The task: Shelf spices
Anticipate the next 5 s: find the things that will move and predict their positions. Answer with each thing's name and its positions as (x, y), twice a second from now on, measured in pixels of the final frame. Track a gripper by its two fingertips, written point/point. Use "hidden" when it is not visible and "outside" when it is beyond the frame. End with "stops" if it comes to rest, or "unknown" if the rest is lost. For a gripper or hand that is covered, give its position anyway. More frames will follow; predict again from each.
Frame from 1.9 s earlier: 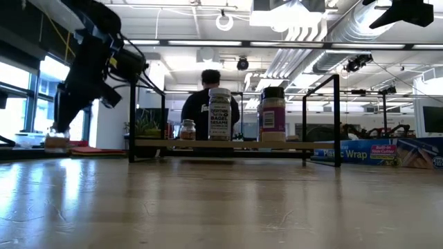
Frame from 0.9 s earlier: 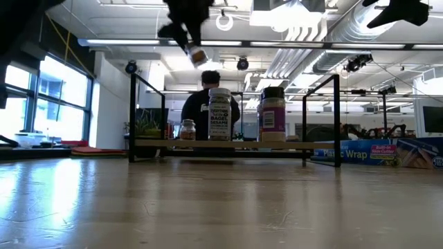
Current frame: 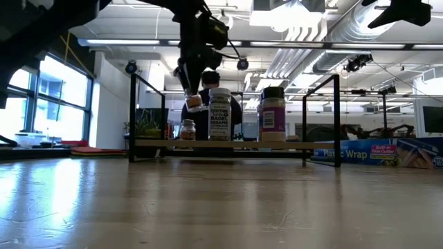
small glass jar of orange spice: (194, 100) (186, 110) (184, 121) (189, 127) (190, 129) (190, 129) (189, 129) stops
robot's left gripper: (191, 96)/(194, 93) (185, 105)/(186, 102) (184, 115)/(184, 114) (187, 116)/(188, 115) (177, 110)/(178, 109) (195, 109)/(196, 109) (190, 117)/(190, 117) (185, 113)/(185, 113) (199, 58)/(199, 57) outside outside
robot's right gripper: (362, 6)/(368, 27) (362, 7)/(368, 27) (362, 7)/(367, 27) (362, 7)/(367, 27) (362, 7)/(367, 27) (362, 7)/(367, 27) (361, 5)/(366, 26) (361, 5)/(366, 26) (361, 6)/(364, 25) (354, 7)/(356, 22) (348, 4)/(348, 20)

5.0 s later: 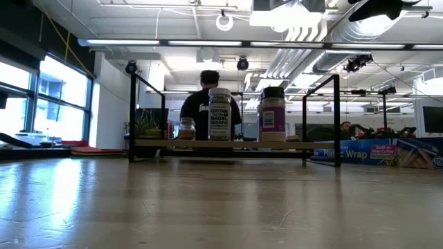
robot's right gripper: (348, 4)/(348, 20) (344, 8)/(348, 25) (338, 9)/(345, 26) (333, 11)/(340, 28) (327, 14)/(334, 31) (323, 8)/(328, 25) (324, 6)/(328, 24) (324, 6)/(328, 23) stops

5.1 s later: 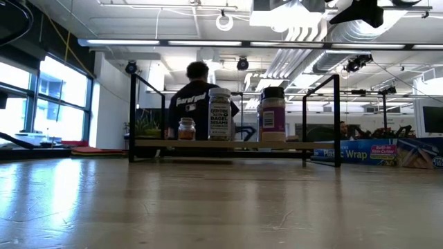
small glass jar of dark spice: hidden hidden hidden hidden hidden hidden hidden hidden (132, 44) (161, 95) (175, 115)
robot's left gripper: outside outside outside outside outside outside outside outside (105, 33)/(97, 20) (174, 99)/(171, 97) (180, 116)/(176, 117)
robot's right gripper: (324, 2)/(329, 23) (324, 3)/(328, 22) (325, 2)/(328, 21) (320, 1)/(326, 22) (295, 4)/(304, 25) (285, 3)/(294, 25) outside/(294, 21) outside/(294, 21) outside/(294, 20) outside/(296, 12) outside/(297, 12)

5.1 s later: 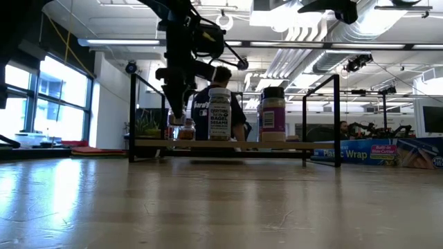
small glass jar of dark spice: (176, 116) (183, 127) stops
corked glass saffron jar: hidden hidden hidden hidden hidden hidden hidden hidden (291, 62) (260, 105) (220, 150)
robot's left gripper: (183, 116)/(179, 117) (189, 116)/(184, 117) (185, 110)/(181, 111) (184, 69)/(189, 65) (191, 50)/(197, 42) (184, 49)/(190, 41) (183, 49)/(190, 41) (183, 49)/(191, 41) (180, 34)/(186, 23) outside outside
robot's right gripper: outside/(297, 12) outside/(297, 12) outside/(300, 1) outside outside outside outside outside (356, 30)/(356, 44) (258, 114)/(258, 123) (219, 154)/(223, 161)

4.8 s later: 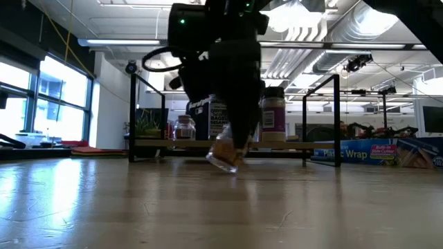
corked glass saffron jar: (229, 149) (207, 153) (198, 156) (204, 156) (196, 156) (189, 156) (182, 156) (222, 154) (261, 153) (301, 152) (301, 152)
robot's left gripper: outside outside outside (191, 1)/outside (205, 117)/(186, 115) (207, 146)/(184, 150) (204, 159)/(190, 163) (247, 96)/(247, 96) (272, 80)/(273, 79) (296, 102)/(307, 88) (301, 143)/(316, 148)
robot's right gripper: (237, 150)/(239, 156) (208, 153)/(215, 162) (227, 38)/(225, 57) outside outside outside outside outside outside outside outside

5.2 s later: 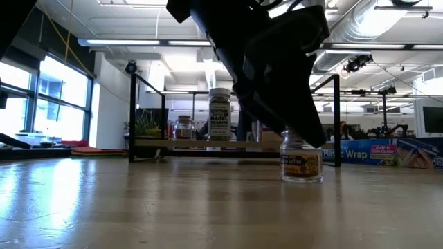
small glass jar of orange spice: (186, 129) (186, 129) (186, 129) (186, 129) (184, 129) (182, 129) (179, 129) stops
small glass jar of dark spice: (183, 128) (183, 128) (183, 128) (183, 128) (181, 128) (179, 128) (175, 128) stops
corked glass saffron jar: (301, 152) (287, 111) (191, 61) (187, 93) (179, 118) (176, 121) (172, 126) stops
black metal and wood spice rack: (234, 122) (234, 122) (234, 122) (234, 122) (232, 122) (229, 122) (225, 122) stops
bagel sesame seasoning jar: (219, 114) (219, 114) (219, 114) (219, 114) (217, 114) (214, 114) (210, 114) stops
purple-label spice bottle with black cap: (273, 114) (273, 114) (273, 114) (273, 114) (271, 114) (267, 114) (264, 114) stops
robot's left gripper: (301, 144)/(318, 147) (287, 112)/(303, 106) (193, 57)/(204, 54) (189, 88)/(196, 87) (182, 113)/(189, 114) (178, 116)/(185, 116) (172, 119)/(180, 119) (173, 107)/(182, 106) (189, 68)/(201, 62) (184, 47)/(193, 38) (183, 45)/(189, 36)

